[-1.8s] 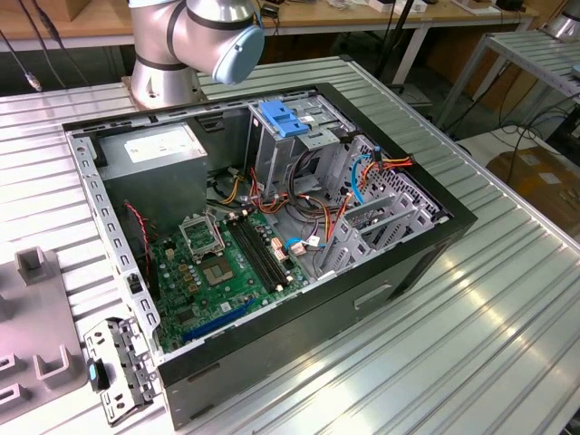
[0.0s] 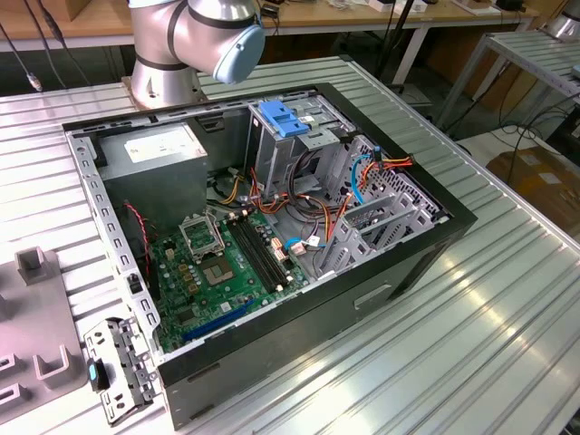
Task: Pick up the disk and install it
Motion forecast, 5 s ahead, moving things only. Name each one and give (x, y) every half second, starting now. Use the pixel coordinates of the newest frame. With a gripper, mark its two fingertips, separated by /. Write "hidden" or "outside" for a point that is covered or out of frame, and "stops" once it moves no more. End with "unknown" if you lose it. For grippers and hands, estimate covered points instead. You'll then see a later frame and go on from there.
hard disk in blue caddy: hidden hidden hidden hidden hidden (2, 128) (3, 123) (6, 115) (9, 109) (10, 105) (11, 103)

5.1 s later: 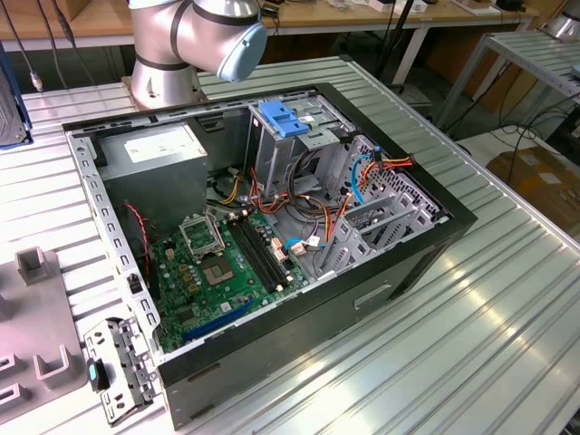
hard disk in blue caddy: (11, 102) (13, 99) (14, 96) (16, 93) (18, 90) (21, 87) (24, 84) (27, 82) (30, 81) (33, 80) (38, 79)

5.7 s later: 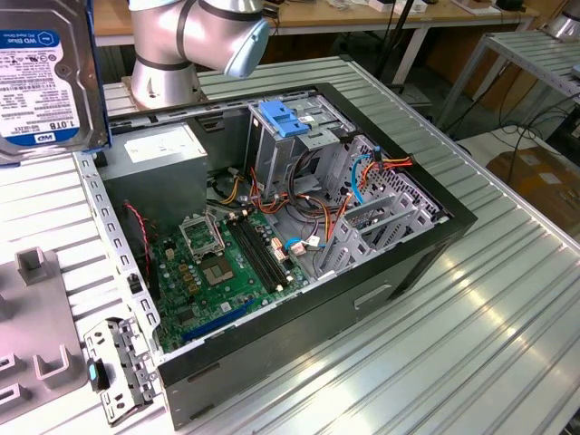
hard disk in blue caddy: (46, 78) (52, 77) (62, 76) (77, 72) (97, 69) (119, 67) (141, 66) (160, 64) (175, 63) (189, 61) (199, 60)
gripper: outside outside outside/(2, 49) (21, 30)/(27, 47) (54, 28)/(61, 44) (81, 26)/(90, 42) (103, 24)/(112, 40) (125, 23)/(135, 38) (141, 22)/(152, 36) (160, 21)/(170, 35) (168, 20)/(179, 34)

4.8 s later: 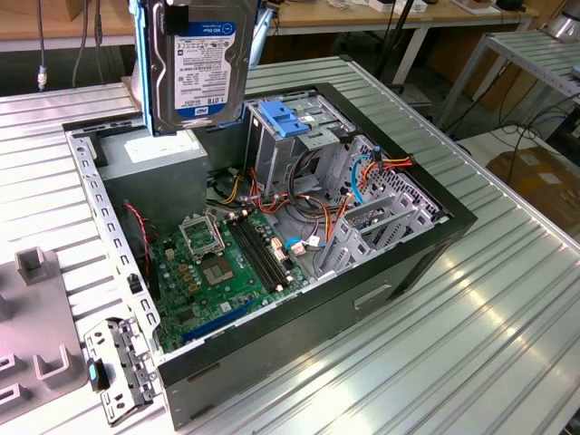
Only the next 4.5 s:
hard disk in blue caddy: (198, 60) (201, 59) (204, 59) (207, 58) (210, 59) (212, 61) (215, 64) (217, 66) (219, 69) (223, 72)
gripper: (167, 21)/(178, 34) (168, 20)/(180, 34) (169, 21)/(180, 34) (171, 21)/(182, 35) (178, 21)/(189, 35) (178, 21)/(190, 35) (179, 23)/(191, 37) (183, 28)/(195, 42) (188, 34)/(200, 48) (192, 39)/(204, 54)

